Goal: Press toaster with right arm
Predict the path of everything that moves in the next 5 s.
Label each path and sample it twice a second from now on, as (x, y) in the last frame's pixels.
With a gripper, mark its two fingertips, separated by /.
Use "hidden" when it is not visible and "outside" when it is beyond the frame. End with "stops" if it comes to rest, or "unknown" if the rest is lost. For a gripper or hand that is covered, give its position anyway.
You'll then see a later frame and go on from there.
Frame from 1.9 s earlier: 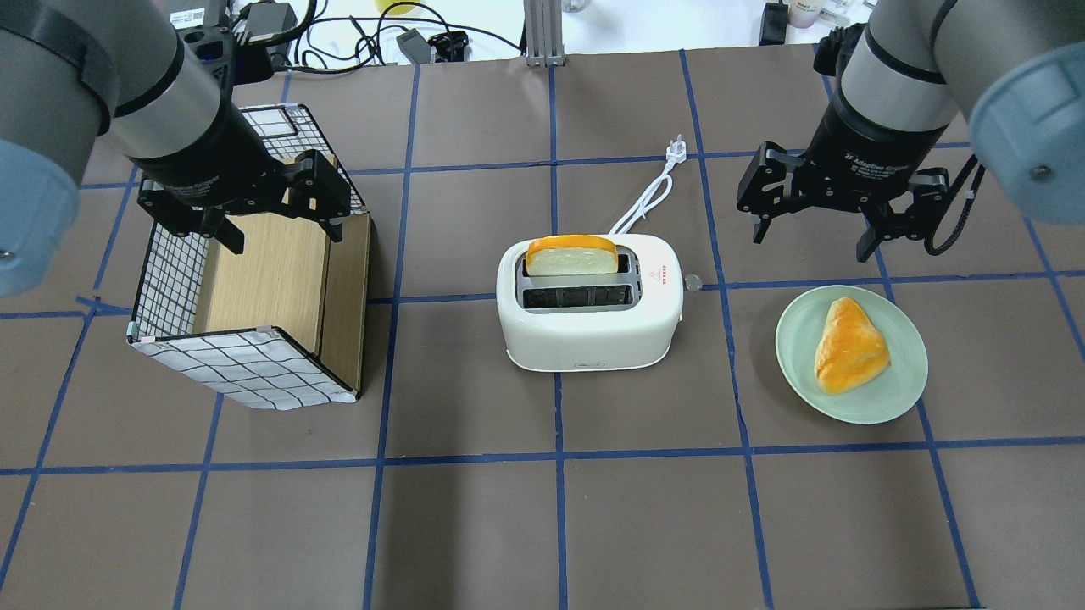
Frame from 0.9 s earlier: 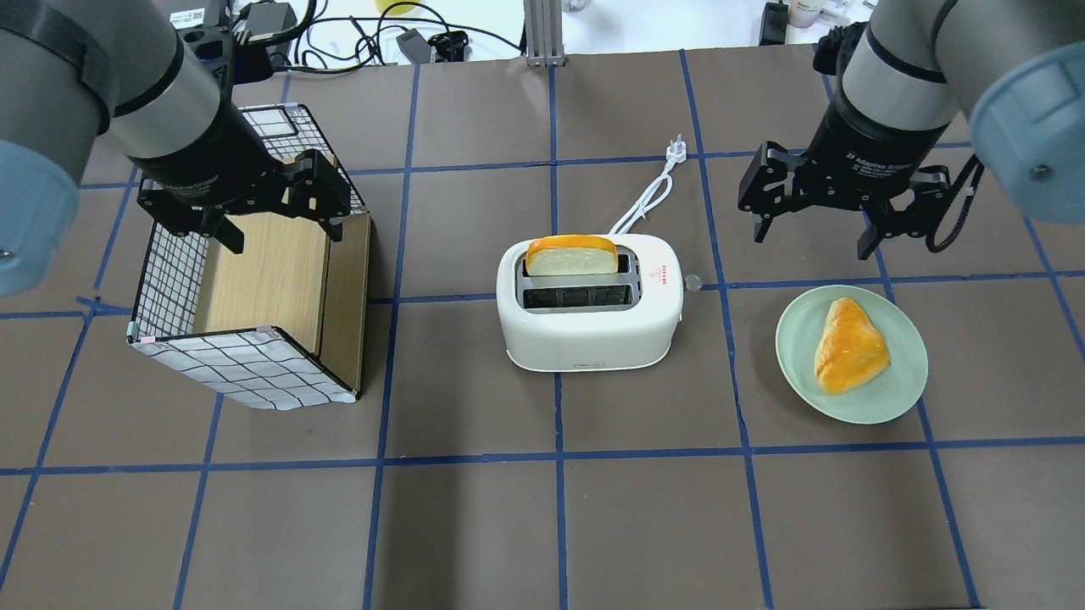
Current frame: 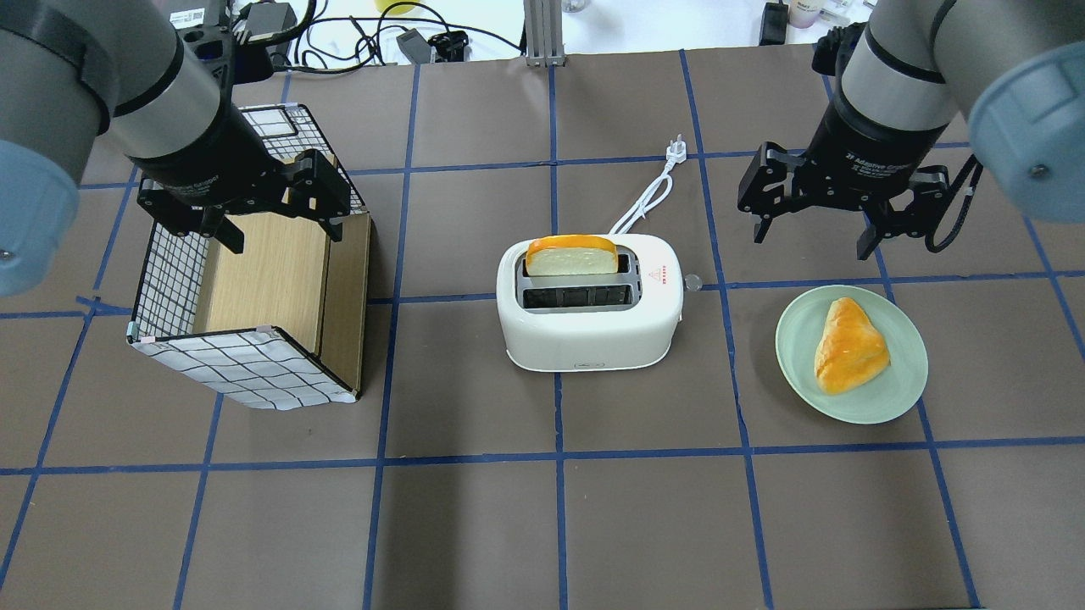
robot's right gripper: (762, 236)/(856, 251) (763, 236)/(857, 251) (764, 236)/(858, 252) (765, 234)/(858, 249) (768, 236)/(851, 249) (795, 246)/(819, 250) (804, 242)/(804, 242) (799, 230)/(800, 230) (788, 234)/(788, 234) (745, 245)/(745, 246) (719, 261)/(719, 261)

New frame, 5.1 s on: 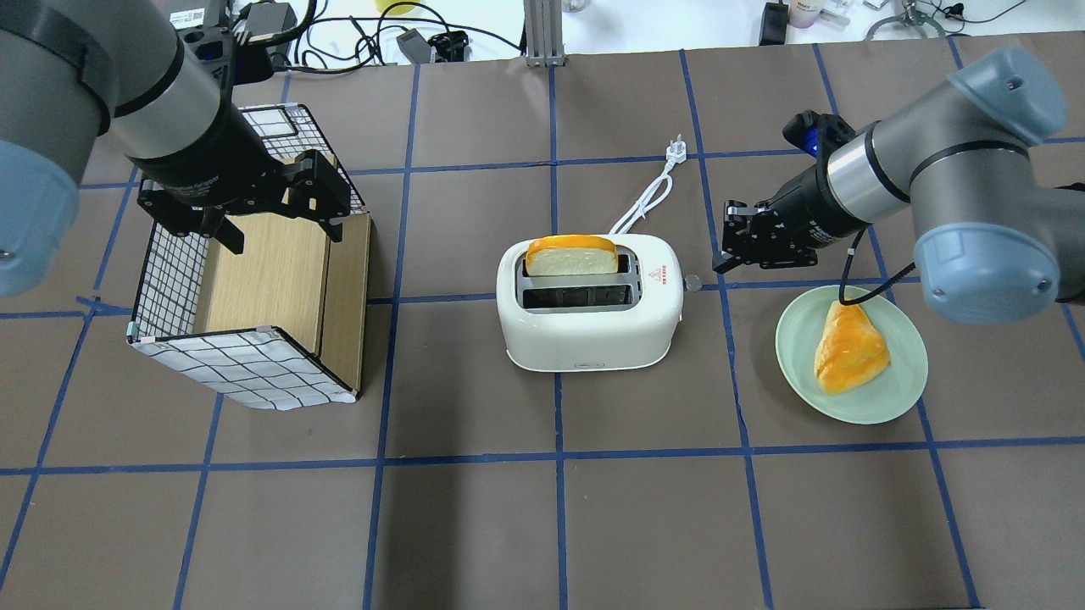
robot's right gripper: (718, 263)/(718, 263) (708, 275)/(708, 275) (700, 279)/(701, 279) (699, 284)/(699, 284) stops

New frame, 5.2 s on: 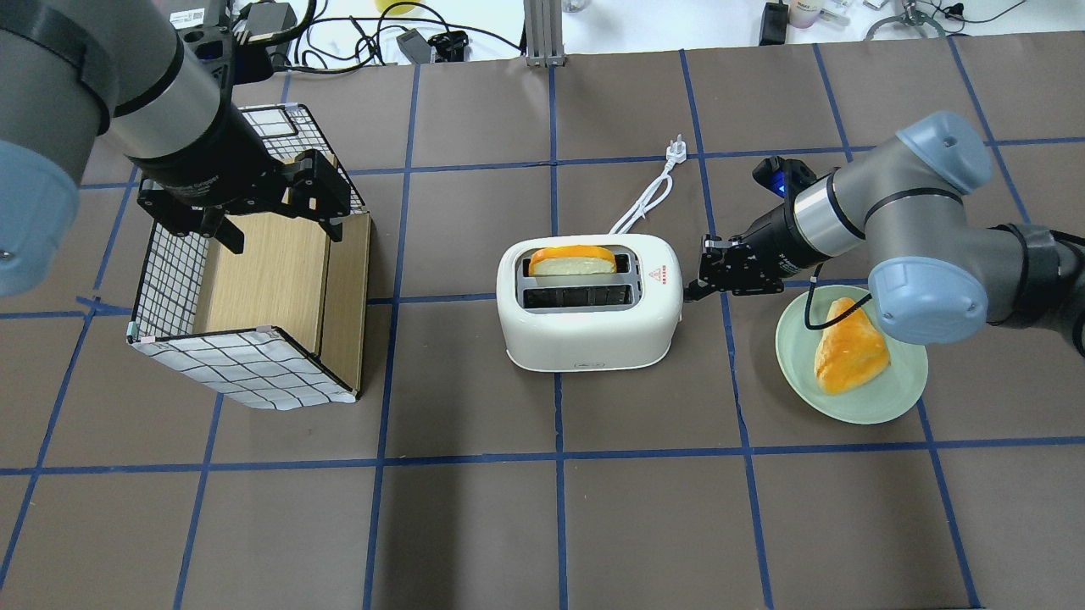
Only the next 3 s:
robot's right gripper: (694, 290)/(694, 290) (705, 287)/(705, 287) (732, 269)/(767, 284) (773, 252)/(848, 276) (803, 231)/(890, 253) (785, 234)/(876, 252) (770, 240)/(863, 257)

